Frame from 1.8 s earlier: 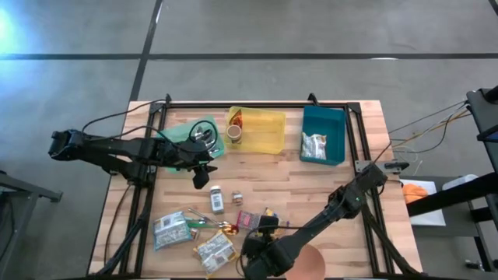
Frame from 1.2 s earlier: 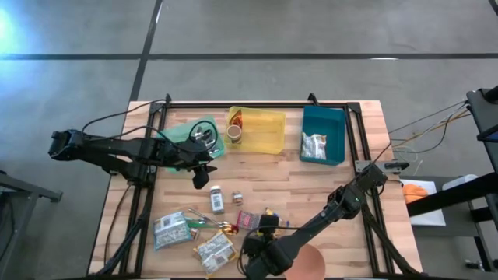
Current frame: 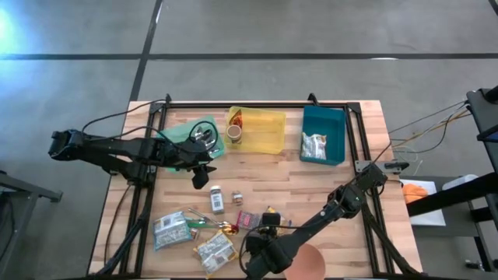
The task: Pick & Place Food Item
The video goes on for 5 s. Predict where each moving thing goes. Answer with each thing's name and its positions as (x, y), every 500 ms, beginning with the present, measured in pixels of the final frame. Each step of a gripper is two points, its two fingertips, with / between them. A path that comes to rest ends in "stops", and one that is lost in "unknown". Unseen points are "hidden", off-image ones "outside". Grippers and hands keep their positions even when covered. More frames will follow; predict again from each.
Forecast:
blue and yellow snack bag: (276, 221) (274, 223) (272, 222) (279, 207) (295, 175) (311, 144) (315, 126) stops
robot's left gripper: (213, 160)/(216, 169) (213, 160)/(216, 169) (212, 160)/(215, 169) (211, 160)/(214, 169) (211, 160)/(215, 169) (212, 160)/(215, 169) (215, 157)/(218, 166) (217, 153)/(220, 163) stops
robot's right gripper: (264, 234)/(264, 234) (268, 224)/(268, 224) (267, 220)/(267, 220) (281, 203)/(281, 203) (296, 172)/(296, 172) (313, 134)/(313, 134) (319, 118)/(319, 118) (319, 115)/(319, 115) (315, 122)/(315, 122) (307, 123)/(308, 123) (306, 130)/(313, 125)

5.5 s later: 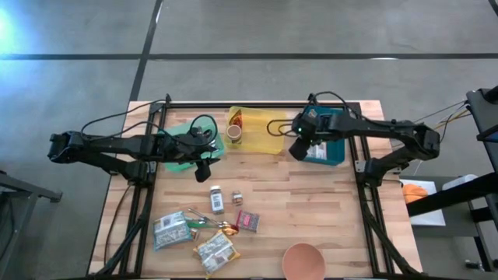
robot's left gripper: (217, 150)/(220, 159) (217, 150)/(220, 159) (217, 150)/(220, 159) (216, 150)/(219, 160) (206, 153)/(209, 163) (199, 151)/(202, 160) stops
robot's right gripper: (298, 142)/(302, 138) (286, 151)/(286, 151) (271, 176)/(272, 173) (250, 196)/(256, 187) (232, 199)/(238, 190) (234, 202)/(242, 194) (236, 201)/(244, 193) (233, 203)/(241, 196) stops

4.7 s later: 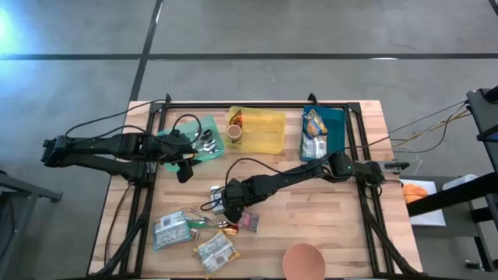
robot's left gripper: (198, 152)/(201, 161) (198, 152)/(201, 161) (207, 154)/(212, 160) (218, 168)/(220, 174) (233, 179)/(234, 184) (238, 181)/(239, 186) (239, 183)/(239, 188) (239, 183)/(239, 188) (238, 186)/(238, 191) stops
robot's right gripper: (236, 206)/(241, 199) (235, 204)/(240, 197) (237, 203)/(242, 195) (244, 200)/(247, 191) (245, 196)/(248, 186) (243, 189)/(247, 179) (241, 186)/(244, 176) (240, 181)/(244, 172) stops

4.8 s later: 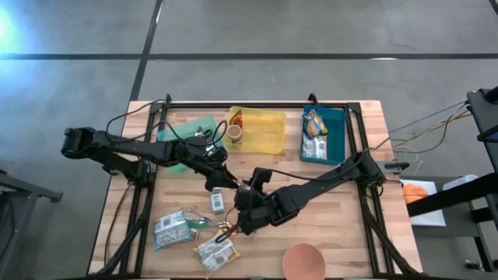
small spice jar: (244, 186) (244, 186) (239, 186) (232, 187) (229, 188) (228, 189) (228, 188) (227, 187) (227, 185) (226, 182) (226, 180)
robot's left gripper: (238, 189)/(237, 193) (237, 189)/(237, 193) (237, 186)/(236, 190) (233, 180)/(233, 182) (230, 188)/(230, 188) (230, 189)/(230, 189) (231, 187)/(230, 192) (226, 184)/(226, 192) (227, 181)/(228, 190) (227, 178)/(229, 187) (227, 179)/(228, 185)
robot's right gripper: (238, 181)/(242, 172) (237, 183)/(241, 172) (235, 184)/(242, 168) (239, 182)/(247, 167) (227, 184)/(230, 175) (227, 188)/(230, 179) (227, 193)/(231, 183) (228, 192)/(232, 183) (228, 195)/(232, 185) (227, 190)/(231, 181) (227, 189)/(231, 180)

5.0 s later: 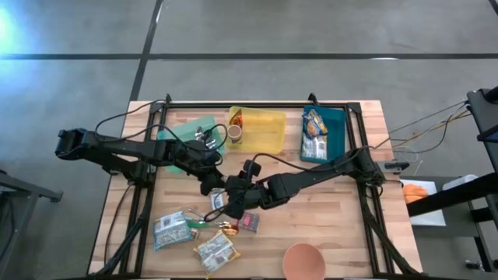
small spice jar: (226, 180) (226, 179) (233, 162) (238, 143) (244, 140) hidden hidden hidden hidden hidden hidden
robot's left gripper: (227, 180)/(228, 185) (226, 178)/(228, 184) (227, 160)/(230, 164) (229, 139)/(233, 144) (241, 127)/(245, 134) (246, 119)/(249, 126) (246, 123)/(249, 130) (242, 130)/(243, 137) (242, 135)/(243, 142) (245, 135)/(246, 142) (245, 138)/(246, 145)
robot's right gripper: (227, 189)/(231, 180) (228, 197)/(234, 181) (259, 189)/(268, 172) (283, 188)/(290, 171) (275, 189)/(282, 173) (281, 184)/(287, 168) stops

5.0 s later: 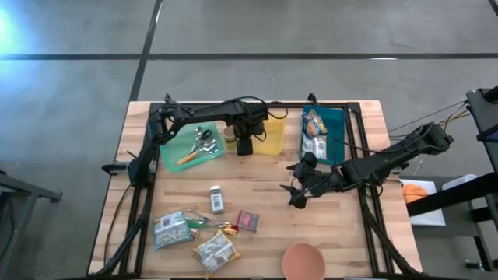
robot's left gripper: (245, 138)/(246, 145) (246, 140)/(246, 147) (247, 137)/(247, 148) (245, 128)/(247, 144) (231, 133)/(233, 149) (208, 158)/(222, 169) (208, 177)/(223, 182) (205, 181)/(221, 185) (210, 190)/(226, 192) (210, 201)/(226, 201) (206, 201)/(222, 200)
robot's right gripper: (281, 186)/(286, 169) (281, 186)/(286, 169) (281, 186)/(286, 169) (281, 186)/(286, 169) (281, 186)/(286, 170) (280, 186)/(286, 170) (282, 195)/(286, 179) (281, 198)/(287, 183) (277, 201)/(281, 184) stops

